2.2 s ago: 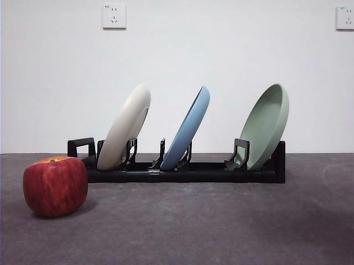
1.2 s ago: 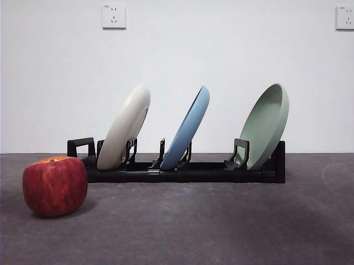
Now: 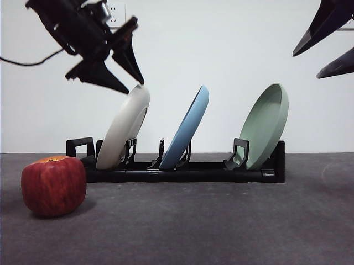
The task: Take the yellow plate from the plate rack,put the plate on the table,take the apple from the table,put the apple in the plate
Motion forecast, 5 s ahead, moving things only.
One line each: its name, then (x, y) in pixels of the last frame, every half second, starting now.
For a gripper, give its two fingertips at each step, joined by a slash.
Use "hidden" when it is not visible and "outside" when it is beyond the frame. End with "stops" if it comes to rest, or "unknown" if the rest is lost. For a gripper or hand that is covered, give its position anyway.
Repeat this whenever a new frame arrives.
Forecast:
cream plate: (124, 128) (124, 116) (123, 56) (145, 43) (209, 133) (212, 200) (211, 203) stops
left gripper: (128, 92)/(143, 83) (141, 79)/(145, 77) (141, 24)/(145, 23) outside (255, 118)/(261, 120) (256, 209)/(266, 216) (239, 172)/(268, 186) (221, 72)/(253, 73) outside outside outside
right gripper: (293, 55)/(318, 77) (293, 55)/(318, 77) (292, 44)/(316, 65) (288, 0)/(311, 20) outside outside outside outside outside outside (18, 136)/(79, 138)

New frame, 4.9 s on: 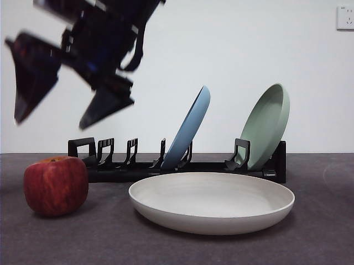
red apple: (55, 186) (59, 186) (79, 174) (207, 46) (241, 68) (211, 161) (209, 182) (208, 183) stops
right gripper: (18, 123)/(81, 128) (19, 189)/(72, 175) (41, 178)/(88, 165) (174, 45)/(212, 37) (208, 69)/(248, 59) (178, 160)/(218, 150) (175, 181)/(216, 171) (172, 163)/(218, 160) (169, 134)/(213, 141) outside (272, 12)/(274, 14)

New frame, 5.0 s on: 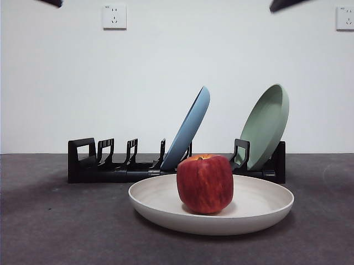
left gripper: (59, 7)/(62, 2) (22, 57)/(25, 51) (5, 83)/(8, 77) (0, 87)/(2, 82) outside outside outside outside outside outside outside
right gripper: (270, 9)/(273, 12) (298, 80)/(301, 84) (307, 94)/(309, 99) (307, 94)/(309, 99) (308, 94)/(309, 99) (308, 94)/(309, 100) (319, 97)/(320, 102) outside outside outside outside

